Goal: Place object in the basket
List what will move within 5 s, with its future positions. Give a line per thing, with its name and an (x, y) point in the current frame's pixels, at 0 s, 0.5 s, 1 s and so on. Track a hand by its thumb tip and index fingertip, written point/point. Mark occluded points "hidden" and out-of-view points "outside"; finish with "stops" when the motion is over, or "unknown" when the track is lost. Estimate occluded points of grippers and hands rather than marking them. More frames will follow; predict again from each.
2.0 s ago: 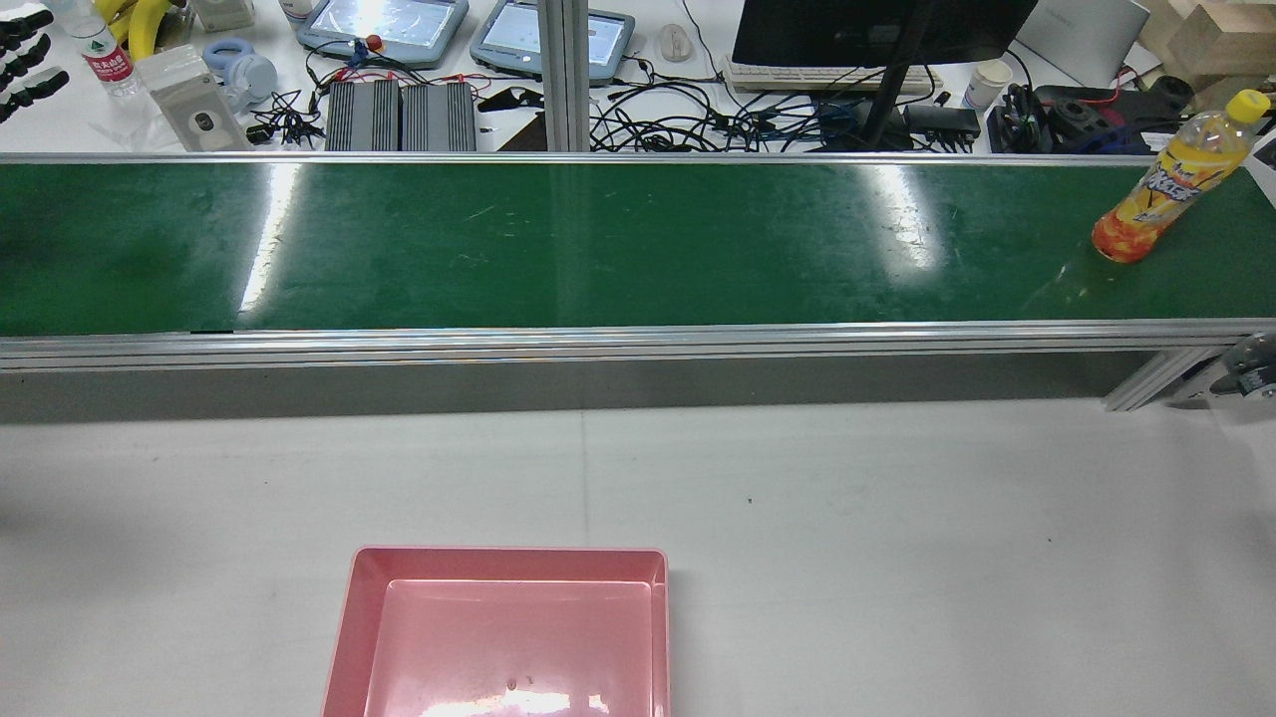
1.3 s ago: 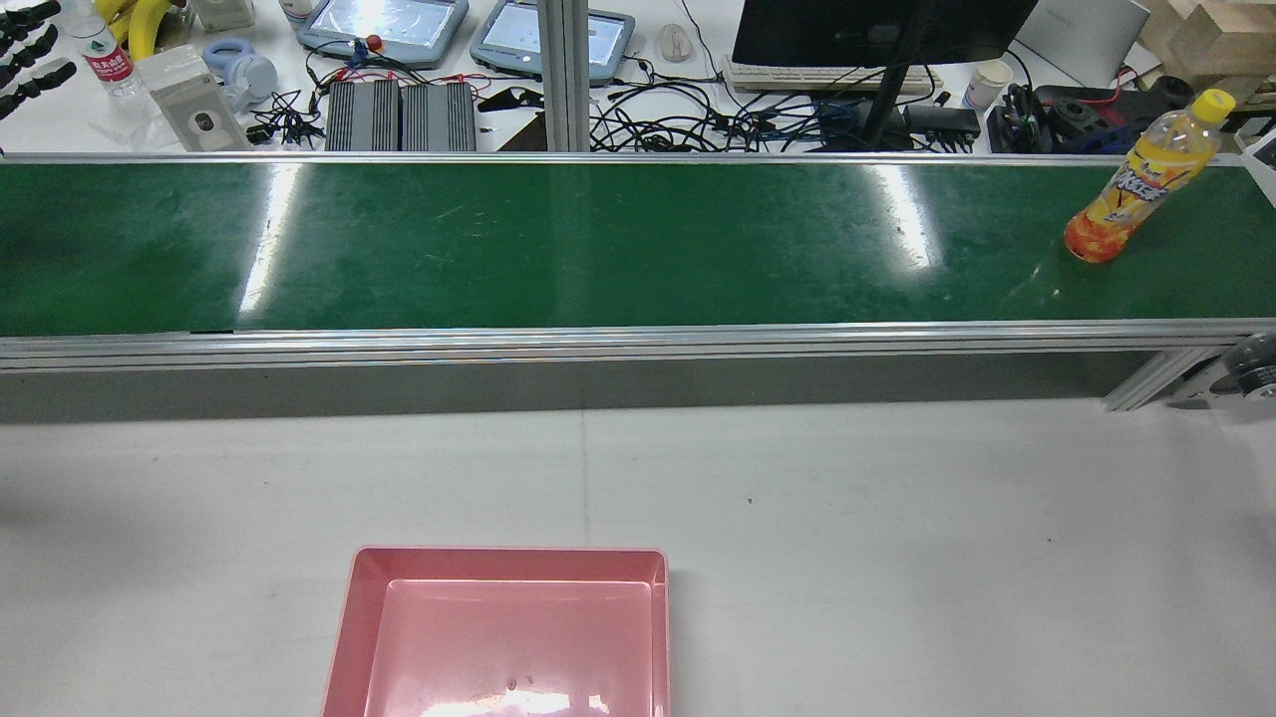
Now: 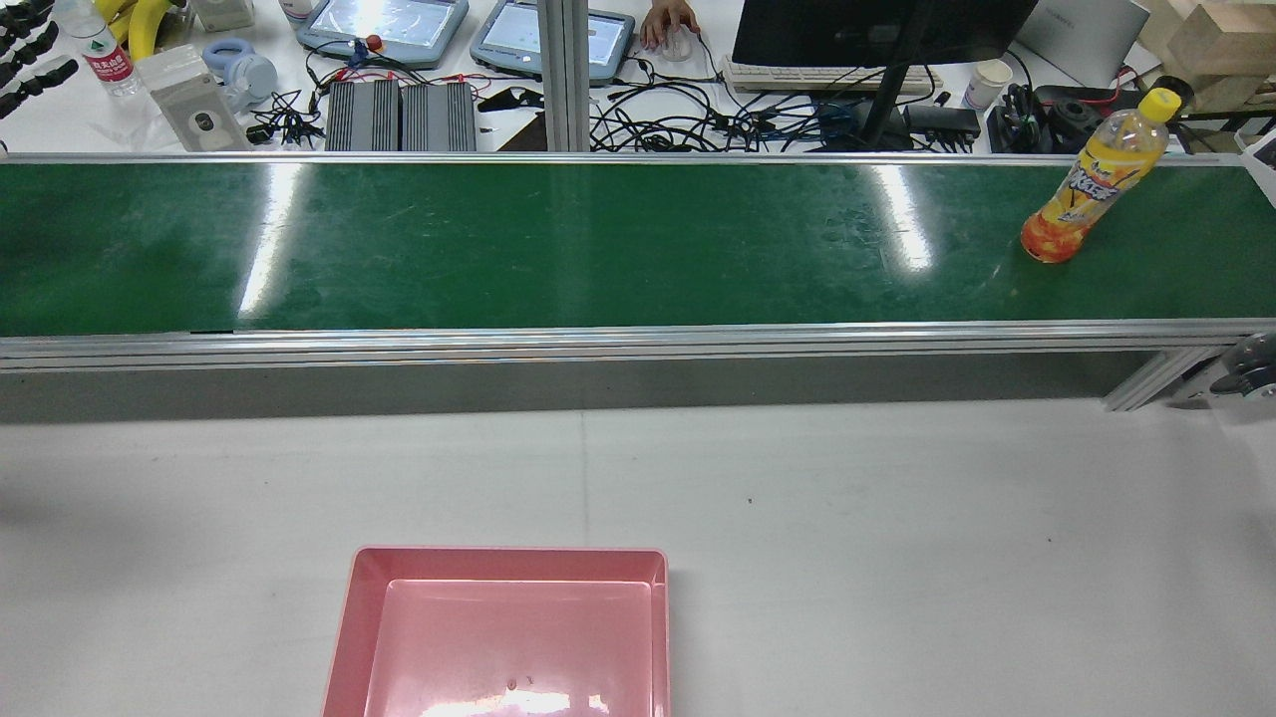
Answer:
yellow-capped drink bottle: (1099, 177) (1079, 177) (1059, 177) (1039, 177) (1020, 177) (999, 177) (979, 177) (959, 176) (939, 175) (920, 175) (898, 175)

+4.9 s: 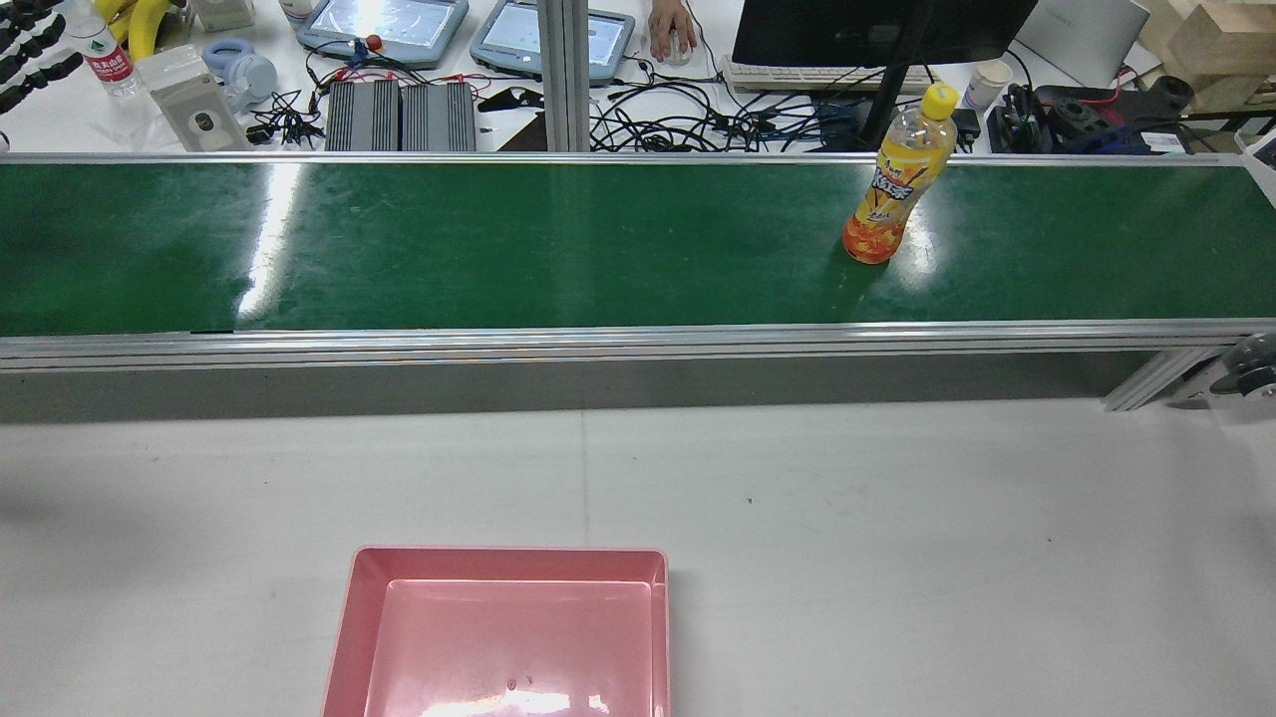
yellow-capped drink bottle: (901, 175) (881, 175) (860, 175) (839, 175) (818, 175) (797, 175) (775, 175) (754, 173) (732, 173) (709, 173) (688, 173)
left hand (black and white robot hand): (8, 143)/(64, 0) (32, 167)/(91, 12) (36, 168)/(96, 13) stops
hand (human) on the right: (696, 48)/(682, 54) (696, 48)/(684, 54) (694, 46)/(679, 54) (693, 45)/(674, 54) (692, 44)/(672, 54) (692, 44)/(672, 54) (691, 44)/(670, 51) (687, 37)/(667, 44) (674, 4)/(656, 16) outside outside

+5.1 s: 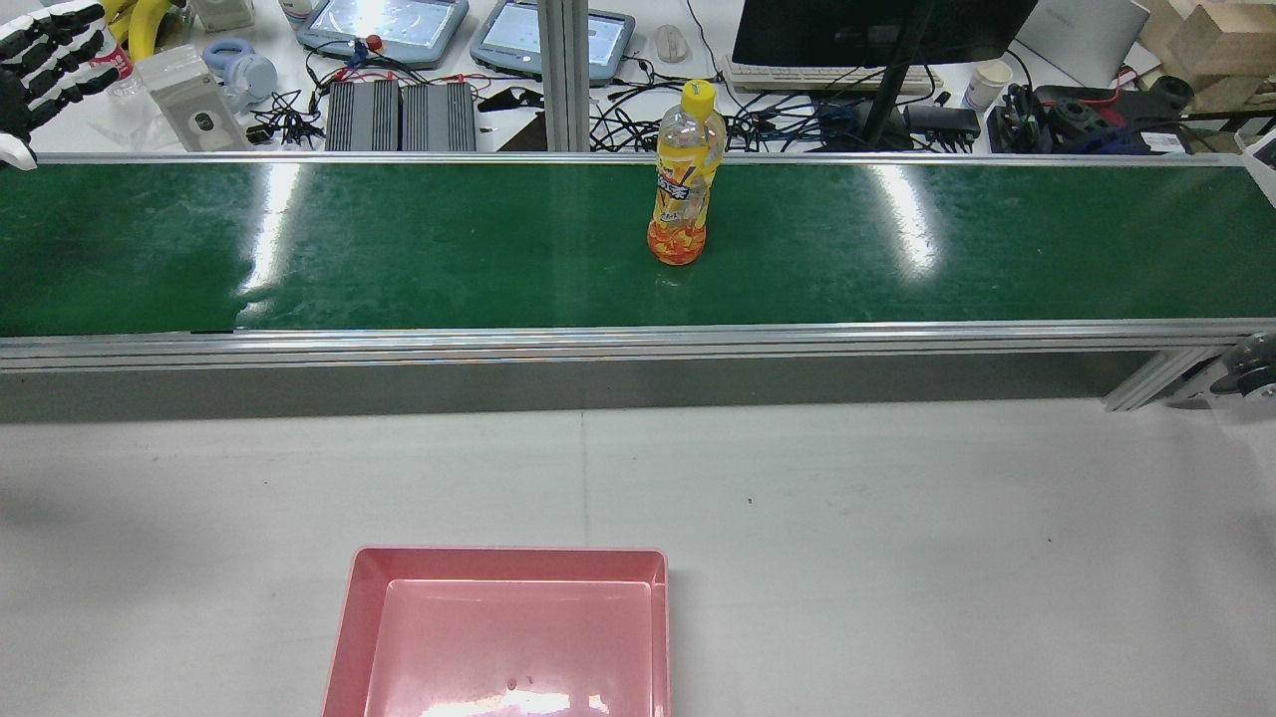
yellow-capped drink bottle: (686, 173) (664, 173) (641, 173) (619, 173) (597, 173) (575, 173) (552, 172) (528, 171) (505, 171) (482, 171) (459, 171)
left hand (black and white robot hand): (36, 165)/(104, 8) (40, 163)/(106, 6) (36, 161)/(104, 2) (34, 161)/(103, 2) (33, 161)/(102, 2) (34, 163)/(104, 4) (46, 172)/(114, 15) (57, 179)/(121, 23) (70, 184)/(132, 29) (93, 201)/(161, 46) (142, 197)/(200, 44)

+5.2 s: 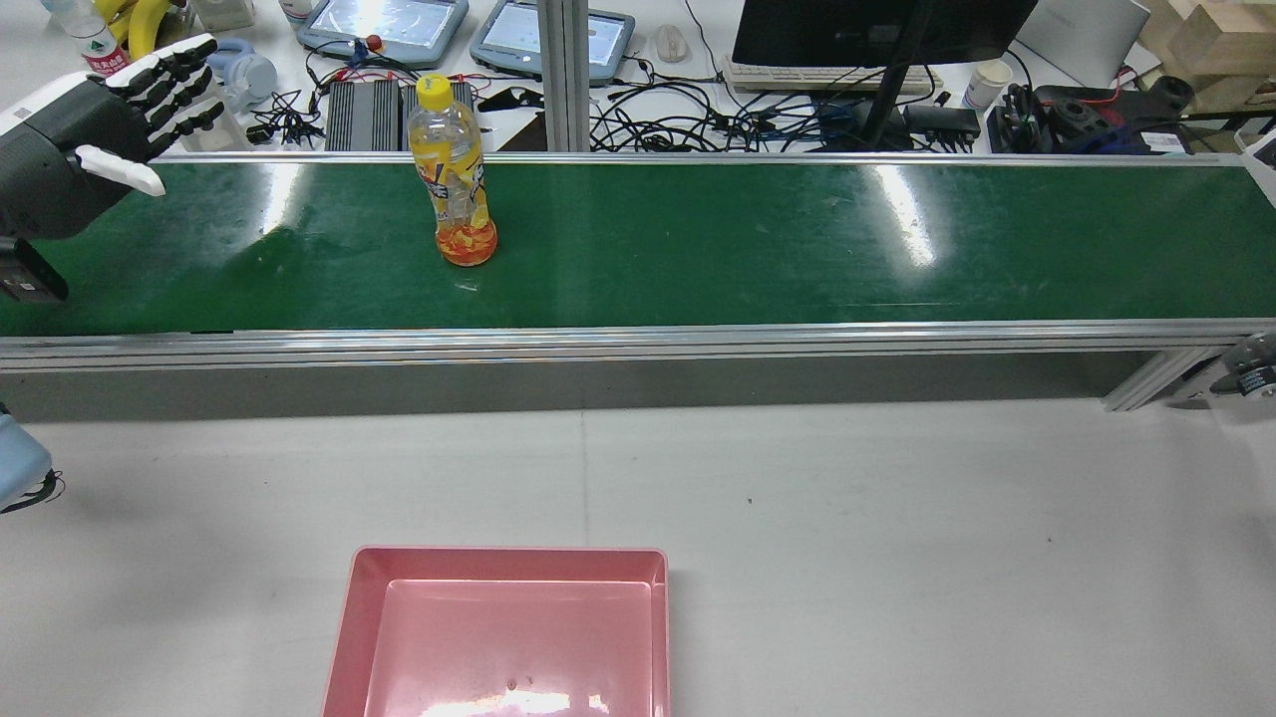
yellow-capped drink bottle: (451, 171) (429, 171) (406, 171) (384, 171) (360, 171) (340, 169) (333, 162) (331, 154) (347, 189) (379, 297) (418, 412)
left hand (black and white robot hand): (163, 191)/(215, 40) (233, 189)/(275, 32) (264, 203)/(301, 52) (303, 205)/(340, 60) (333, 197)/(369, 54) (352, 207)/(388, 73) (358, 200)/(386, 130) (353, 180)/(378, 146) (367, 222)/(399, 186) (391, 347)/(439, 296) (423, 476)/(481, 409)

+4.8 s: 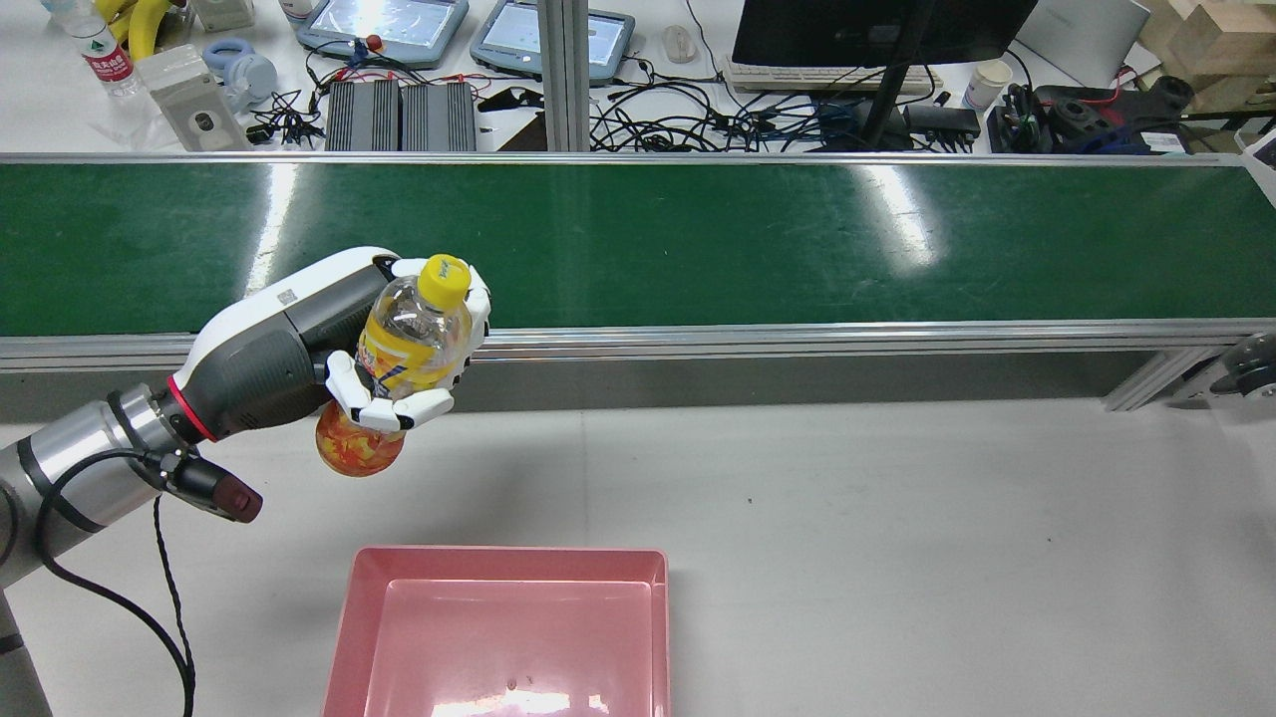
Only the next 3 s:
yellow-capped drink bottle: (399, 363) (436, 474) (440, 532) (441, 552) (458, 605) stops
left hand (black and white robot hand): (405, 422)/(463, 363) (442, 541)/(504, 460) (460, 597)/(533, 473) (479, 618)/(567, 415) (425, 684)/(555, 410) stops

